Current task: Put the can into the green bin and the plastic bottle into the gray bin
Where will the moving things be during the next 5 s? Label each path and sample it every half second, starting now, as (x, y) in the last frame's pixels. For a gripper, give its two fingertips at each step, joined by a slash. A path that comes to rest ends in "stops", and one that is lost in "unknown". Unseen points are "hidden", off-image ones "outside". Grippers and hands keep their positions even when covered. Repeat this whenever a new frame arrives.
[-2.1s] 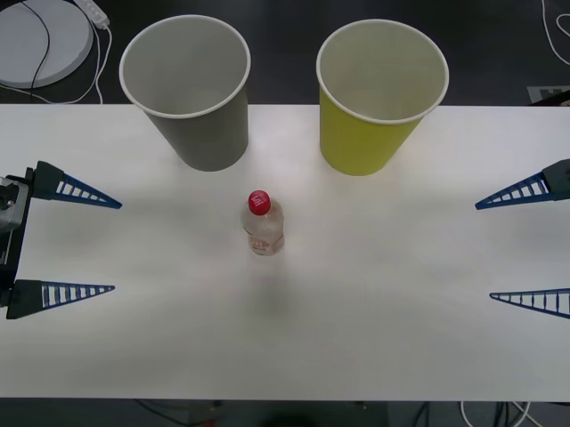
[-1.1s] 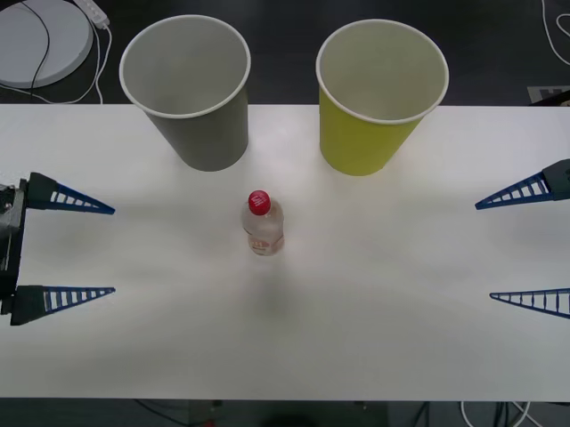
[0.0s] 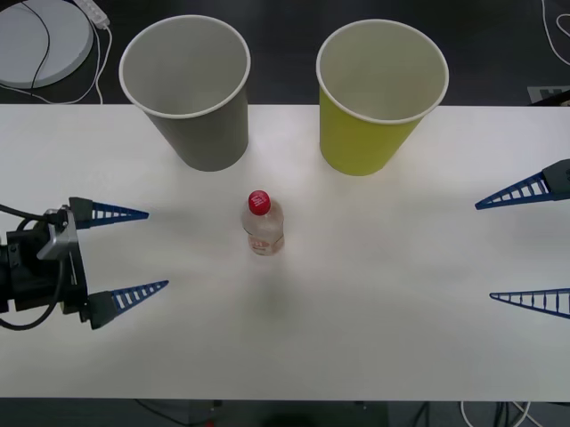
clear plastic bottle with red cap: (263, 225) (263, 225) (263, 225) (263, 225) (263, 225) (263, 225) (263, 225) (262, 224) (261, 222) (256, 219) (239, 217)
robot's left gripper: (167, 282)/(150, 220) (194, 280)/(174, 220) (217, 269)/(194, 213) (238, 263)/(214, 210) (260, 253)/(233, 202) (275, 246)/(248, 196) (289, 244)/(261, 194) (286, 233)/(268, 202) (281, 220)/(274, 208) (276, 216)/(269, 204) (259, 216)/(252, 204)

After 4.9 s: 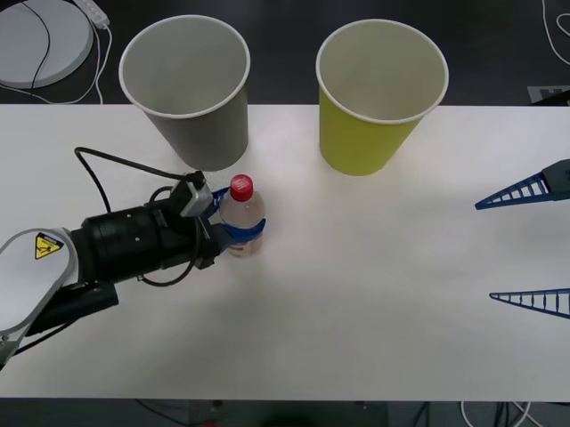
clear plastic bottle with red cap: (242, 217) (216, 213) (191, 210) (176, 208) (144, 204) (109, 188) (78, 174) (48, 156) (18, 135) (23, 109) (29, 89)
robot's left gripper: (261, 216)/(254, 204) (235, 212)/(229, 199) (211, 209)/(205, 196) (199, 208)/(193, 195) (172, 208)/(167, 195) (132, 186)/(126, 174) (105, 175)/(99, 163) (72, 159)/(65, 147) (45, 137)/(38, 125) (53, 113)/(46, 100) (58, 93)/(52, 82)

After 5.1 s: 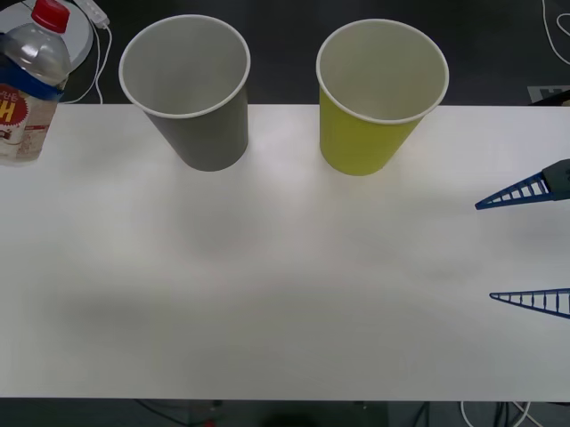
clear plastic bottle with red cap: (29, 86) (44, 59) (70, 41) (100, 25) (123, 10) (144, 1) (155, 0) (193, 77) (193, 105) (186, 109) (180, 109)
robot's left gripper: (60, 91)/(54, 80) (73, 68)/(67, 56) (105, 42)/(99, 30) (135, 33)/(129, 21) (154, 17)/(148, 5) (175, 8)/outside (189, 7)/outside (202, 25)/outside (202, 26)/outside (191, 40)/outside (159, 77)/(140, 27)

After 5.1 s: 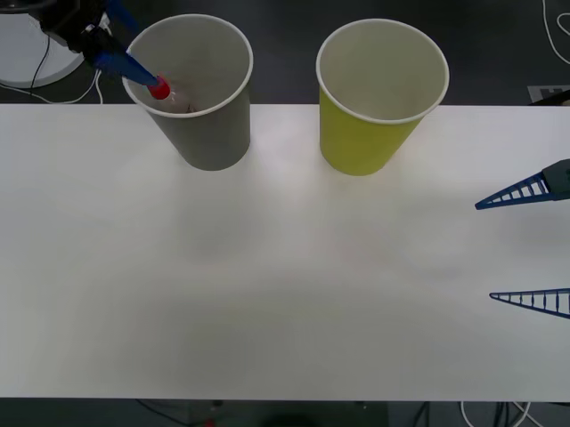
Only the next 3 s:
robot's left gripper: (155, 83)/(137, 33) (140, 120)/(129, 69) (141, 155)/(132, 100) (123, 206)/(121, 141) (103, 255)/(103, 182) (97, 284)/(99, 205) (96, 287)/(100, 208)

